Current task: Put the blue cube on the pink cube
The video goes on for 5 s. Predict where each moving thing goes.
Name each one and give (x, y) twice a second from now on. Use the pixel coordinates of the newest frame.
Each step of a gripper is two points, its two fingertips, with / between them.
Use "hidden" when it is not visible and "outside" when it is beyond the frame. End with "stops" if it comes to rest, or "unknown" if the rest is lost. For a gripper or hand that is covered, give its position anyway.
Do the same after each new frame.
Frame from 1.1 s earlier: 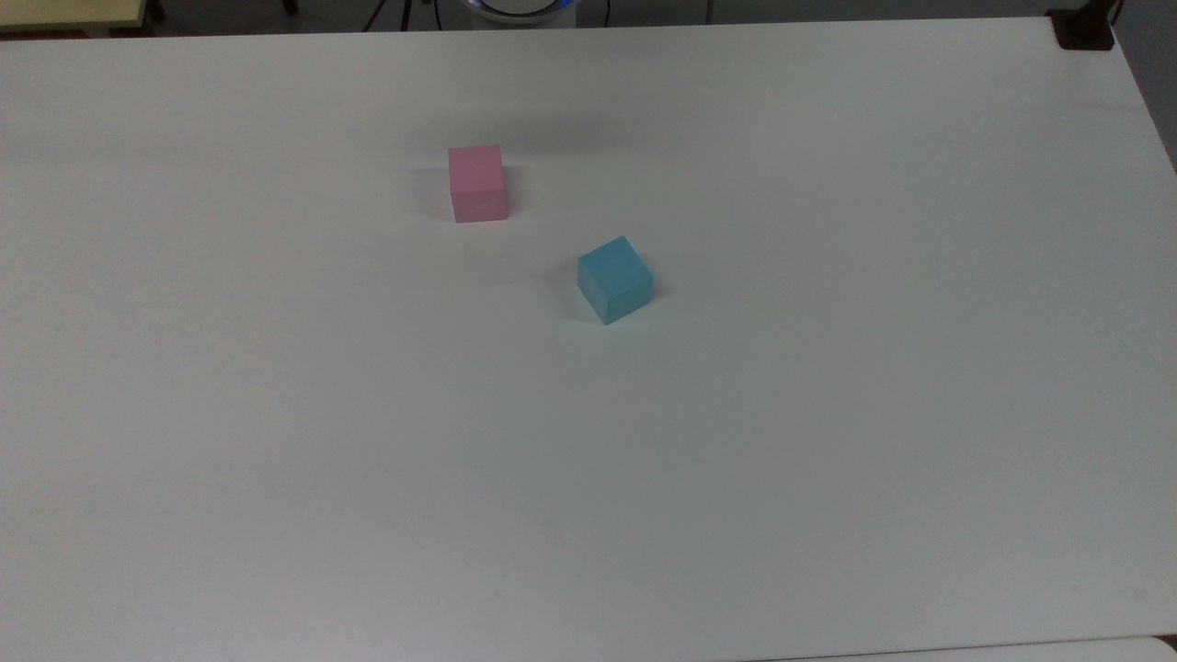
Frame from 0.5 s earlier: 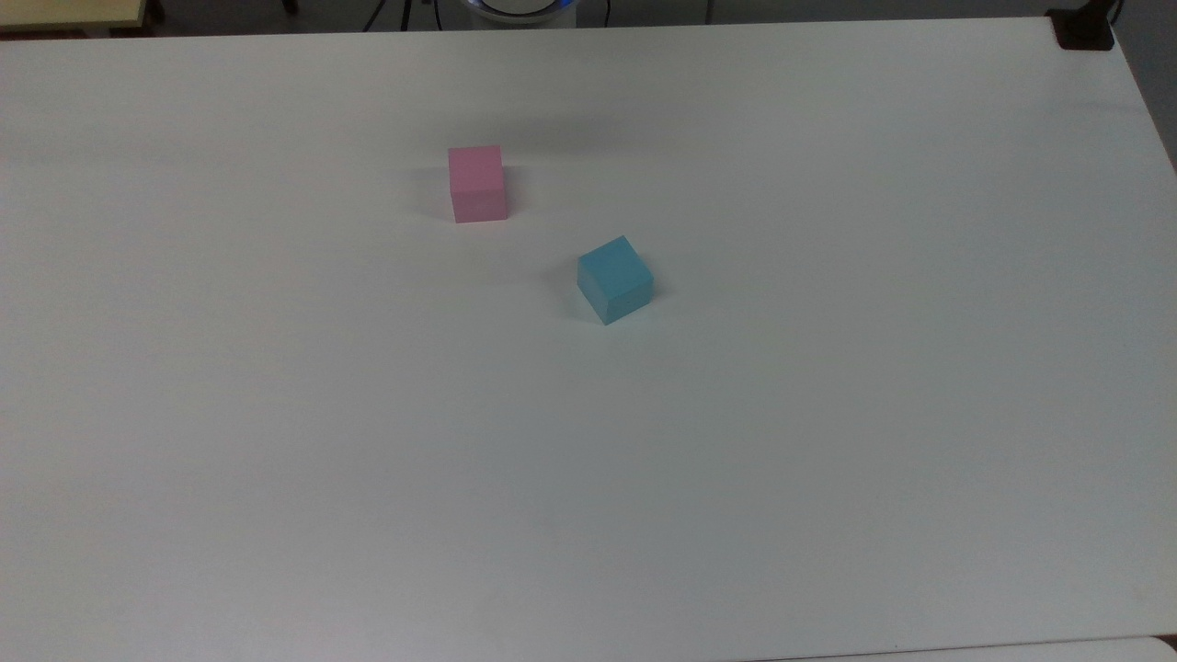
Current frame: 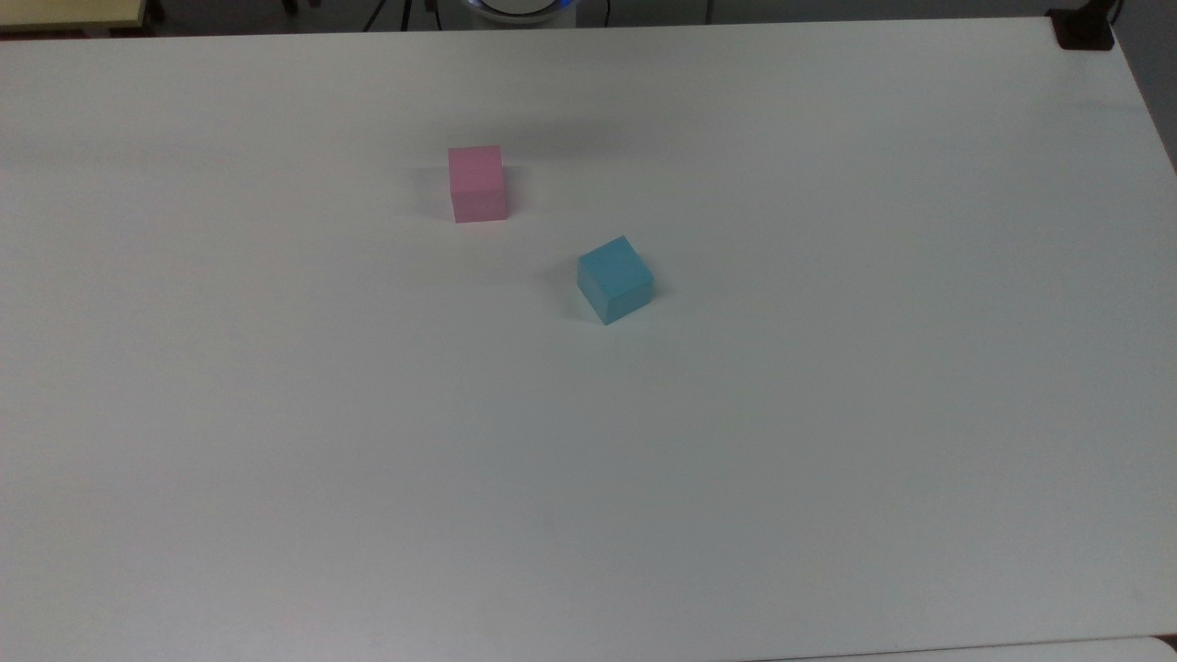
blue cube: (614, 279) (614, 279) (614, 279) (614, 279) (614, 279) (614, 279) (612, 262) (563, 206) (498, 156) (466, 144) (464, 143)
robot gripper: (314, 4)/(430, 5) (377, 72)/(488, 58) (453, 147)/(551, 122) (518, 230)/(605, 209) (548, 255)/(632, 239) (568, 272)/(645, 256) (578, 257)/(641, 239) (531, 196)/(590, 182) (467, 146)/(525, 135) (436, 137)/(491, 126) (433, 135)/(490, 126)

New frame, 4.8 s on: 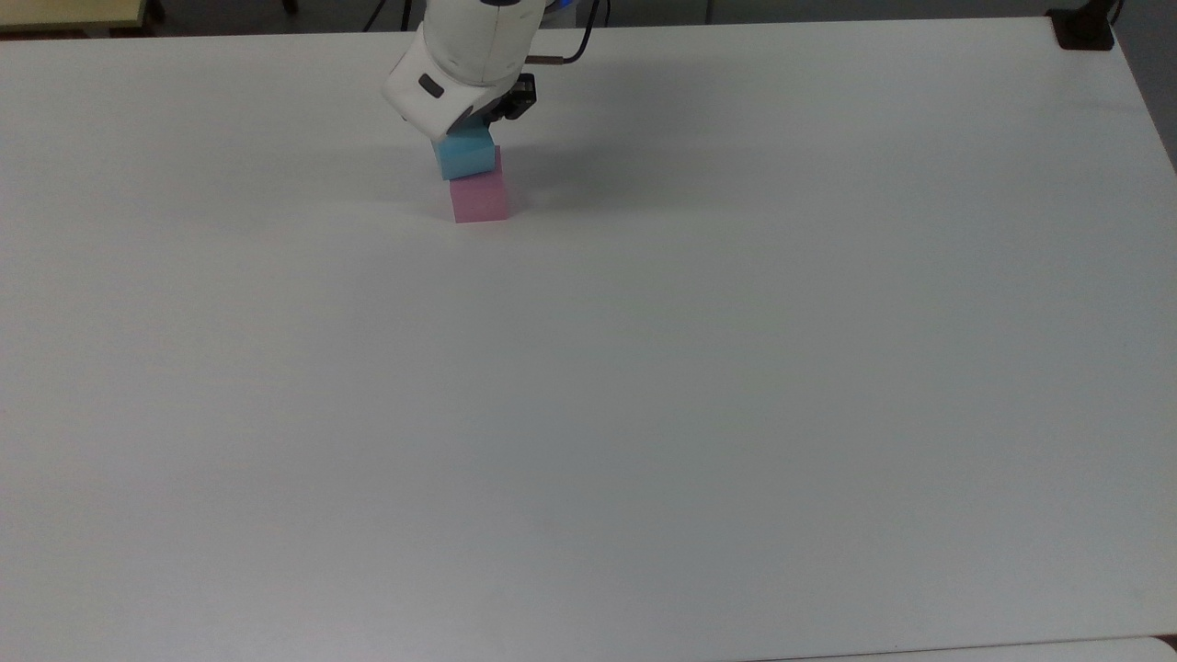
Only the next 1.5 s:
robot gripper: (434, 132)/(487, 121) (428, 137)/(495, 133) (398, 103)/(493, 113) (355, 22)/(463, 42)

